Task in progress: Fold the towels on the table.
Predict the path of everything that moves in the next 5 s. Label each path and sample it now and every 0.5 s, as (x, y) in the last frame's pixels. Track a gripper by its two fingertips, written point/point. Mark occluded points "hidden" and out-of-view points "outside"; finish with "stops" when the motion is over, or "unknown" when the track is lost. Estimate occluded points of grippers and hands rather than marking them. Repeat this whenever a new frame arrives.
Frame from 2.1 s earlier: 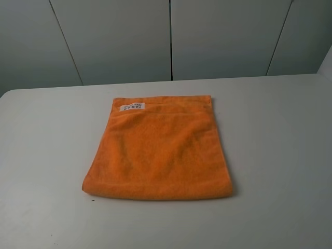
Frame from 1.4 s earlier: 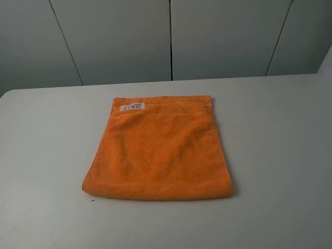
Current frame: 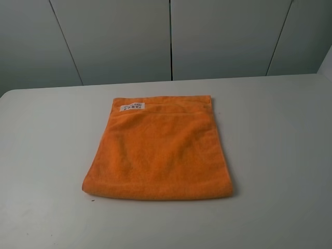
left gripper: outside outside (47, 121)/(11, 103) (64, 148)/(53, 120) (64, 180)/(59, 148) (75, 188)/(74, 156) (88, 191)/(85, 159) (89, 193)/(87, 161) (91, 193)/(88, 162) (94, 192)/(91, 163) (98, 200)/(95, 171)
right gripper: outside outside (260, 139)/(285, 103) (233, 170)/(242, 130) (214, 205)/(218, 165) (213, 204)/(215, 168) (209, 205)/(212, 170) (209, 209)/(211, 173) (208, 210)/(210, 174) (207, 210)/(210, 173) (205, 209)/(208, 173)

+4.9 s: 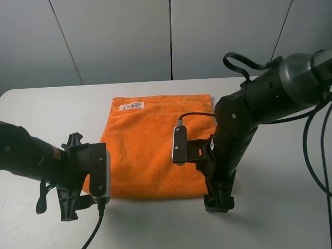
orange towel: (160, 150) (160, 150) (160, 150) (160, 151) (161, 152) (161, 145) (159, 135) (158, 128) (158, 118) (159, 109) (167, 108)
left gripper: (98, 199)/(94, 170) (101, 201)/(99, 173) (101, 200)/(99, 177) (100, 196)/(99, 185) (100, 192)/(100, 188) (102, 172)/(102, 168) (96, 161)/(95, 157) (85, 147)/(84, 143) (89, 125)/(89, 121) (94, 103)/(93, 99) (108, 95)/(108, 91)
right gripper: (206, 209)/(209, 173) (203, 209)/(206, 173) (203, 209)/(206, 173) (203, 198)/(205, 182) (204, 190)/(204, 186) (201, 178)/(202, 173) (205, 153)/(205, 148) (209, 134)/(210, 129) (211, 110)/(211, 106) (212, 88)/(213, 83) (215, 86)/(215, 82)

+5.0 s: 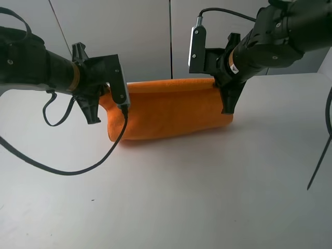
orange towel: (167, 108) (172, 118) (172, 120) (182, 118) (182, 117) (182, 117) (182, 117) (182, 117) (182, 118) stops
left gripper: (108, 95)/(108, 91) (121, 107)/(120, 103) (123, 106)/(123, 103) (112, 108)/(115, 93) (117, 109)/(109, 90) (123, 103)/(106, 102) (127, 108)/(101, 109) (131, 121)/(105, 123) (130, 130)/(105, 129) (126, 132)/(102, 129) (126, 132)/(102, 129)
right gripper: (215, 86)/(215, 82) (215, 99)/(216, 95) (214, 104)/(215, 100) (223, 110)/(223, 96) (224, 112)/(226, 88) (225, 96)/(231, 84) (217, 96)/(249, 90) (210, 110)/(243, 107) (208, 108)/(241, 105) (216, 106)/(248, 113) (217, 115)/(246, 124)

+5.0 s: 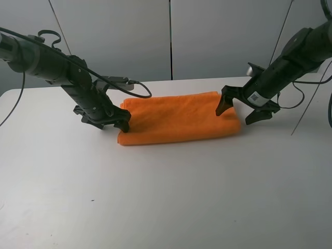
orange towel: (179, 119) (179, 119) (178, 119) (176, 119) (172, 121) (168, 120) (158, 119) (148, 121) (144, 119) stops
left gripper: (126, 132)/(102, 129) (126, 132)/(102, 129) (126, 132)/(102, 129) (126, 132)/(102, 129) (124, 135)/(101, 129) (122, 136)/(99, 130) (121, 136)/(99, 130) (121, 136)/(98, 129) (121, 136)/(98, 129) (121, 136)/(98, 129) (118, 133)/(94, 125)
right gripper: (217, 115)/(246, 124) (207, 111)/(239, 121) (195, 111)/(231, 118) (199, 113)/(227, 116) (205, 117)/(216, 114) (197, 112)/(207, 110) (177, 108)/(187, 107) (151, 114)/(160, 113) (143, 112)/(153, 111) (139, 114)/(148, 112) (139, 115)/(147, 114)

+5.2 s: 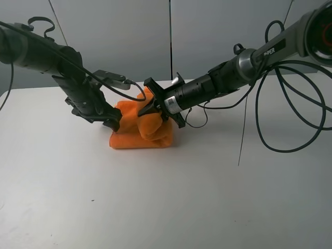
left gripper: (116, 131)/(92, 123) (94, 80)/(64, 74) (73, 29)/(36, 26) outside outside (54, 6)/(12, 5) outside outside outside outside outside
right gripper: (139, 116)/(147, 114) (138, 115)/(147, 114) (137, 115)/(147, 115) (123, 98)/(144, 112) (103, 102)/(133, 119) (100, 102)/(133, 116) (175, 50)/(205, 65) (279, 41)/(302, 56) outside outside outside

